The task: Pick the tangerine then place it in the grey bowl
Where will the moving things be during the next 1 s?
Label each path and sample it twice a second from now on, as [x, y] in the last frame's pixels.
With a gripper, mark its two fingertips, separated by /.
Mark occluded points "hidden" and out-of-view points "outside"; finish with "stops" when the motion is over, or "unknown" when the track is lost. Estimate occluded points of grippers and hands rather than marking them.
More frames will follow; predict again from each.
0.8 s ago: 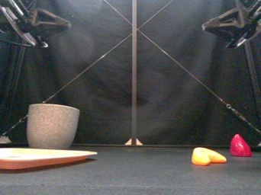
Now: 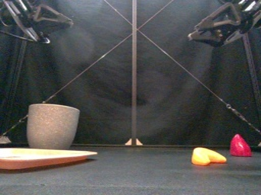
right gripper: [195, 28]/[189, 37] [179, 57]/[170, 72] [212, 126]/[192, 129]

